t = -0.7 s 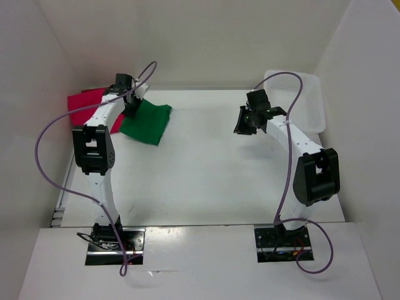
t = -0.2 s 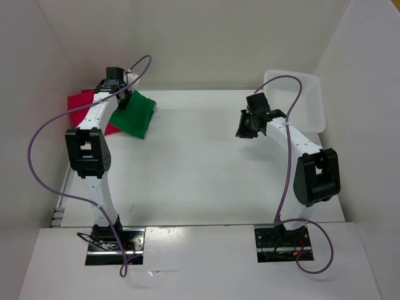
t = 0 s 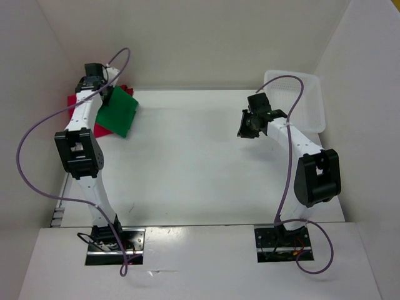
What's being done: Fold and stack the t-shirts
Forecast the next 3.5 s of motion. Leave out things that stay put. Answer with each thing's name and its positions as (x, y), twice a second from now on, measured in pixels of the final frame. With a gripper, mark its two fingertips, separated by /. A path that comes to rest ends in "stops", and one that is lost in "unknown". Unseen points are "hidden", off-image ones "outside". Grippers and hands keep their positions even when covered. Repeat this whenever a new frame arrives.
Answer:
folded green t-shirt: (116, 112) (104, 113) (101, 114) stops
robot's left gripper: (102, 102)/(102, 102) (82, 108)/(82, 108) (72, 119)/(87, 119) (67, 98)/(90, 102) (147, 159)/(155, 176) (161, 170)/(166, 188) stops
robot's right gripper: (239, 135)/(241, 135) (240, 137)/(242, 137) (240, 136)/(242, 136) (237, 133)/(256, 138) (244, 147)/(264, 151) (243, 152)/(263, 158) (242, 153)/(261, 159) (240, 154)/(259, 160)

